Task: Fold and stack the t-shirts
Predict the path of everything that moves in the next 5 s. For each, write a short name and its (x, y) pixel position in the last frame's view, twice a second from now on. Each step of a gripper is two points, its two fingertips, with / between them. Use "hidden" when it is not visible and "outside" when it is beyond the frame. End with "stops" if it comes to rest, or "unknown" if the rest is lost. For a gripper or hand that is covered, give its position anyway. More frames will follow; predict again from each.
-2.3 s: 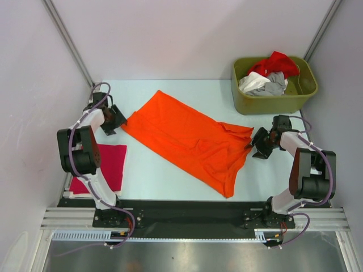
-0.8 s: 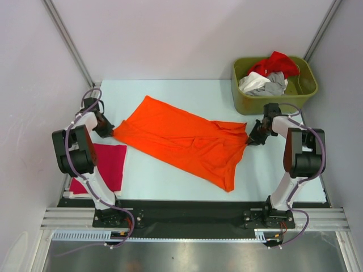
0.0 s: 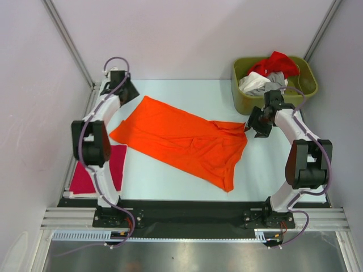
robot's left gripper: (127, 100)/(136, 94) (141, 95)/(148, 89) (145, 103)/(151, 96) (147, 102)/(148, 101) (147, 103)/(147, 103) (144, 99)/(144, 99) (147, 102)/(147, 102) (149, 102)/(149, 102) (150, 102)/(150, 102) (146, 98)/(146, 98) (143, 101)/(143, 101)
robot's right gripper: (245, 131)/(255, 136) (246, 142)/(256, 147) (247, 148)/(257, 154) (251, 149)/(261, 156) (251, 146)/(260, 152) (250, 133)/(258, 138) (242, 119)/(248, 123) (240, 122)/(245, 126) (242, 123)/(242, 123) (240, 112)/(240, 112) (231, 126)/(231, 126)

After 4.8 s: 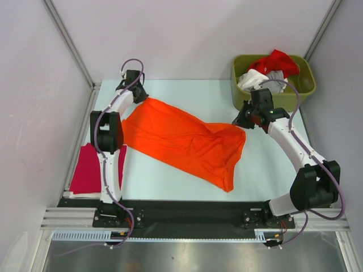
orange t-shirt: (184, 141) (181, 144) (179, 148) stops
robot's left gripper: (144, 99)/(144, 99) (136, 99)/(136, 99) (134, 109)/(134, 109) (130, 114)/(131, 114) (121, 110)/(130, 104) (139, 110)/(144, 107) (138, 119)/(143, 116) (129, 125)/(133, 122) (124, 122)/(131, 119) (126, 107)/(135, 103) (130, 113)/(138, 110)
robot's right gripper: (234, 123)/(234, 123) (226, 135)/(226, 135) (222, 147)/(222, 147) (221, 155)/(221, 155) (219, 163)/(224, 165) (204, 135)/(207, 137) (187, 133)/(188, 133) (179, 139)/(180, 139) (178, 144)/(181, 145) (221, 129)/(230, 134) (231, 149)/(239, 155)

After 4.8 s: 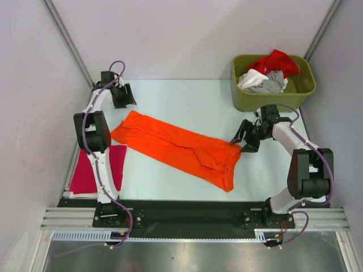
robot's left gripper: (127, 107)/(136, 104) (134, 112)/(137, 111) (134, 110)/(134, 110) (118, 108)/(127, 105) (175, 141)/(183, 139) (193, 156)/(201, 153) (201, 160)/(207, 158) (204, 157)/(204, 157) stops
robot's right gripper: (230, 144)/(240, 150) (232, 148)/(238, 154) (237, 149)/(238, 149) (241, 143)/(250, 149) (230, 161)/(238, 164) (224, 163)/(230, 166) (223, 164)/(229, 167) (224, 165)/(224, 165) (220, 164)/(223, 165) (218, 167)/(222, 169) (216, 170)/(219, 172)

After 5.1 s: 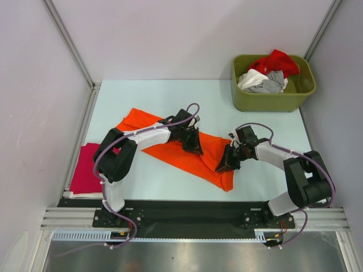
orange t-shirt: (180, 147) (180, 147) (180, 147) (180, 148) (180, 148) (180, 148) (179, 148) (181, 138) (181, 129) (181, 122) (181, 121)
robot's left gripper: (203, 154)/(203, 154) (199, 159)/(199, 159) (195, 159)/(196, 159) (191, 160)/(192, 160) (199, 154)/(203, 154) (194, 154)/(200, 154) (153, 120)/(159, 117) (136, 123)/(143, 119) (127, 124)/(135, 120) (140, 136)/(148, 133) (133, 123)/(141, 120)
robot's right gripper: (216, 171)/(216, 171) (216, 172)/(216, 172) (216, 173)/(216, 173) (217, 178)/(217, 178) (227, 158)/(237, 164) (235, 149)/(246, 157) (233, 149)/(235, 150) (226, 119)/(226, 119) (215, 91)/(215, 91) (208, 86)/(218, 87) (200, 81)/(216, 84)

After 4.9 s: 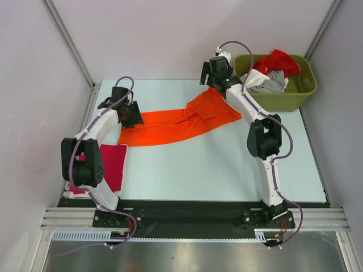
orange t-shirt: (181, 121) (181, 121) (181, 121) (181, 121) (181, 121) (183, 125) (190, 144) (191, 148) (190, 149) (190, 149) (190, 143)
robot's left gripper: (134, 127)/(143, 124) (127, 124)/(135, 120) (115, 127)/(125, 123) (108, 124)/(119, 120) (108, 124)/(118, 121) (110, 124)/(121, 121) (128, 136)/(139, 134) (145, 158)/(155, 156) (150, 163)/(160, 160) (153, 161)/(162, 157) (153, 159)/(163, 156)
robot's right gripper: (204, 80)/(220, 83) (163, 128)/(172, 134) (144, 141)/(149, 149) (146, 142)/(150, 148) (150, 144)/(150, 144) (171, 152)/(171, 152) (195, 179)/(195, 179) (211, 158)/(223, 160) (227, 122)/(236, 129) (213, 112)/(223, 120) (205, 99)/(214, 105)

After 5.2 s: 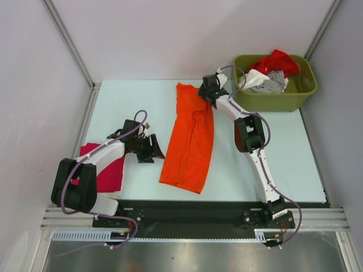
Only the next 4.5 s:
orange t-shirt: (191, 139) (191, 138) (192, 138) (192, 139) (192, 140) (192, 144) (191, 147) stops
robot's left gripper: (154, 161)/(164, 158) (159, 173)/(168, 169) (164, 181)/(170, 178) (168, 184)/(168, 184) (168, 185)/(168, 185) (169, 193)/(169, 193) (164, 188)/(172, 184) (167, 125)/(173, 123) (168, 108)/(175, 105) (169, 101)/(175, 97)
robot's right gripper: (201, 93)/(210, 98) (209, 95)/(224, 100) (208, 126)/(224, 130) (206, 183)/(214, 185) (204, 188)/(208, 190) (213, 194)/(213, 194) (212, 162)/(223, 165) (211, 104)/(217, 106) (214, 98)/(221, 100) (211, 95)/(216, 96)

